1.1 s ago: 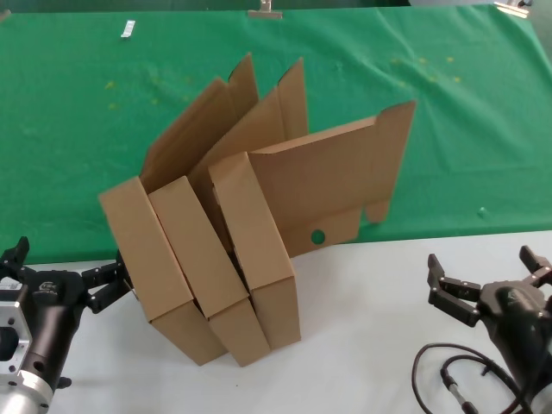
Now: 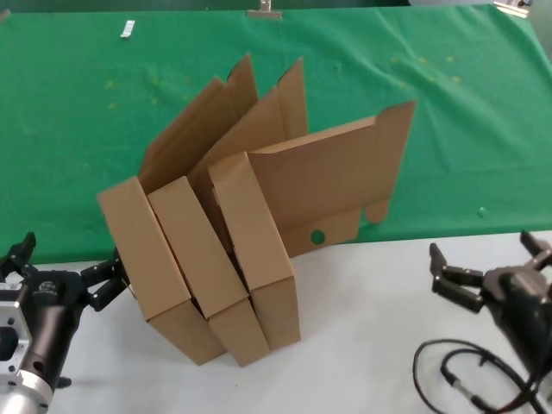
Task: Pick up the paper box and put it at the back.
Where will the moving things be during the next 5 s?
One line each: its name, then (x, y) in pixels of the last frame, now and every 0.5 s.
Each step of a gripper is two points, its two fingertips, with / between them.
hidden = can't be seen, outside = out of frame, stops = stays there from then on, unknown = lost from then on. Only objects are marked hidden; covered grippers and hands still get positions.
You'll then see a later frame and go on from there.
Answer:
brown cardboard box with open lid: (295, 214) (295, 214) (295, 214) (295, 214) (295, 214) (295, 218) (294, 224) (342, 170) (421, 76) (433, 31) (401, 18)
left gripper: (31, 234)/(121, 238) (50, 227)/(109, 229) (67, 224)/(95, 225) (77, 223)/(86, 224) (78, 223)/(84, 223) (78, 223)/(84, 223) (78, 223)/(84, 223) (79, 223)/(84, 223) (79, 223)/(84, 223) (70, 224)/(92, 225) (53, 226)/(105, 228)
right gripper: (433, 245)/(524, 233) (405, 268)/(474, 216) (393, 323)/(427, 242) (349, 380)/(358, 288) (294, 392)/(300, 306) (276, 375)/(283, 313) (274, 351)/(281, 322) (304, 262)/(311, 250) (355, 130)/(361, 124) (378, 73)/(381, 69) (383, 67)/(380, 60)

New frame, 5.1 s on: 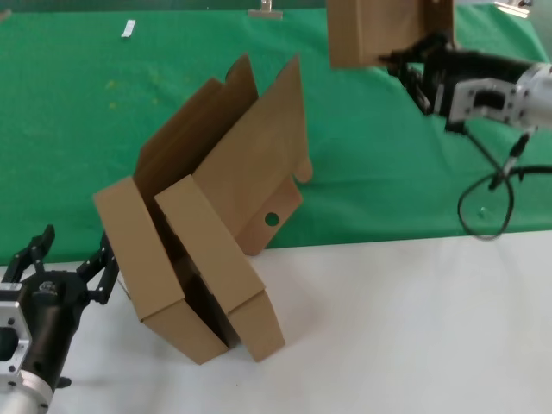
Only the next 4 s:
brown cardboard box with open lid: (394, 16) (466, 83) (472, 110) (461, 115) (446, 112) (443, 108) (449, 114) stops
left gripper: (50, 226)/(108, 229) (32, 233)/(120, 237) (25, 237)/(125, 242) stops
right gripper: (384, 66)/(379, 58) (461, 158)/(458, 151) (472, 186)/(467, 180) (460, 195)/(457, 179) (463, 176)/(464, 138) (486, 128)/(504, 55) (498, 107)/(542, 31) (496, 139)/(550, 91) (479, 168)/(550, 135)

